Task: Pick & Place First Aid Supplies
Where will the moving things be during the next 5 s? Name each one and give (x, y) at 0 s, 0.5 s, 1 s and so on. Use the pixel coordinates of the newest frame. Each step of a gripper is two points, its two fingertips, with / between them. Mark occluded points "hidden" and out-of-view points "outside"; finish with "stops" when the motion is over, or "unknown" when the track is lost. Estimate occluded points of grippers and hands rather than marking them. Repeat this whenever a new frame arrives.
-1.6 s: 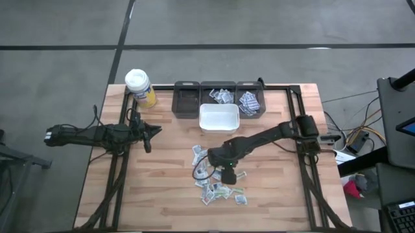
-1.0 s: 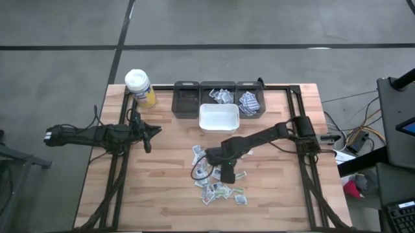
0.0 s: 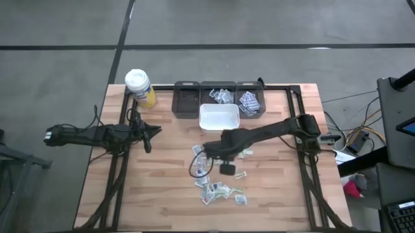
small white wipe packet: (220, 162) hidden hidden hidden (227, 96) (227, 97) (227, 97) (227, 97) hidden (227, 97) (227, 97)
robot's right gripper: (226, 156)/(226, 156) (208, 110)/(208, 110) (216, 84)/(216, 84) (223, 86)/(223, 86) (224, 89)/(224, 89) (224, 92)/(224, 92) (222, 92)/(223, 91) (218, 91)/(220, 89) (215, 126)/(216, 125) (223, 160)/(224, 158) (231, 163)/(235, 159)

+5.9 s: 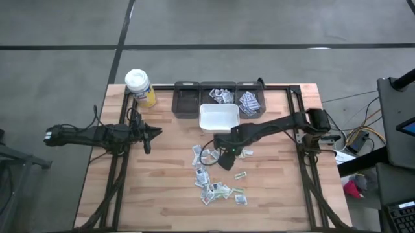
small white wipe packet: hidden hidden hidden (222, 160) hidden hidden hidden hidden (219, 100) stops
robot's right gripper: (227, 159)/(230, 155) (227, 164)/(230, 160) (230, 160)/(231, 159) (231, 164)/(231, 164) (186, 141)/(186, 141) (209, 80)/(209, 80) (221, 89)/(221, 89) (223, 97)/(223, 97) (223, 96)/(224, 95) (225, 95)/(228, 93) (225, 125)/(226, 123)

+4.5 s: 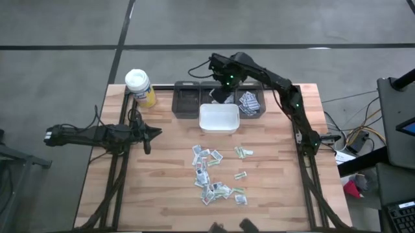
robot's right gripper: (225, 96)/(228, 94) (226, 128)/(226, 126) (239, 177)/(239, 175) (240, 199)/(242, 197) (245, 202)/(252, 197) (245, 201)/(250, 198) (249, 201)/(252, 199) (262, 199)/(262, 199) (263, 199)/(263, 199) (224, 165)/(224, 165) (219, 122)/(219, 122)

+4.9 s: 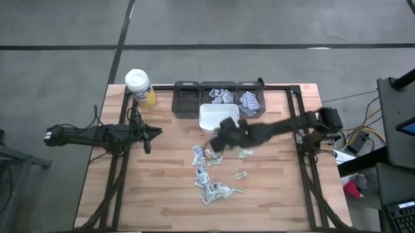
robot's left gripper: (162, 130)/(162, 132) (162, 130)/(162, 132) (161, 128)/(162, 130) (161, 128)/(162, 130) (161, 128)/(162, 130) (161, 128)/(162, 130) (161, 128)/(162, 130) (161, 128)/(162, 130) (163, 131)/(164, 133) (169, 136)/(170, 138) (181, 135)/(181, 137)
robot's right gripper: (220, 132)/(220, 132) (224, 91)/(224, 91) (226, 90)/(226, 90) (225, 94)/(226, 94) (224, 93)/(224, 93) (224, 93)/(225, 92) (220, 98)/(222, 96) (214, 112)/(215, 110) (225, 127)/(226, 125) (235, 132)/(237, 129) (253, 131)/(254, 129)

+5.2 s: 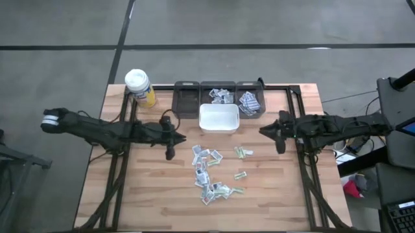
small white wipe packet: (197, 150) (197, 150) (197, 150) (197, 150) (197, 150) (196, 150) (195, 150) (191, 149) (188, 148) stops
robot's left gripper: (186, 137)/(187, 139) (196, 144)/(196, 146) (198, 146)/(198, 148) (198, 144)/(198, 146) (198, 145)/(198, 147) (199, 144)/(200, 148) (197, 144)/(199, 148) (190, 144)/(191, 147) (188, 144)/(188, 144) (188, 140)/(188, 140) (190, 142)/(190, 143)
robot's right gripper: (259, 132)/(259, 130) (266, 133)/(266, 131) stops

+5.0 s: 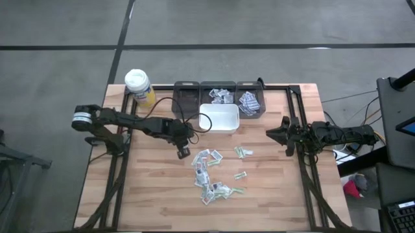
small white wipe packet: (186, 146) (186, 146) hidden hidden hidden hidden hidden (208, 115) (215, 97) (222, 93) (221, 93)
robot's left gripper: (190, 142)/(190, 143) (190, 146)/(190, 151) (187, 148)/(188, 153) (186, 144)/(187, 149) (186, 144)/(187, 148) (186, 149)/(186, 149) (194, 153)/(194, 153) (208, 109)/(208, 109) (213, 99)/(213, 99) (215, 93)/(215, 93) (212, 95)/(212, 95)

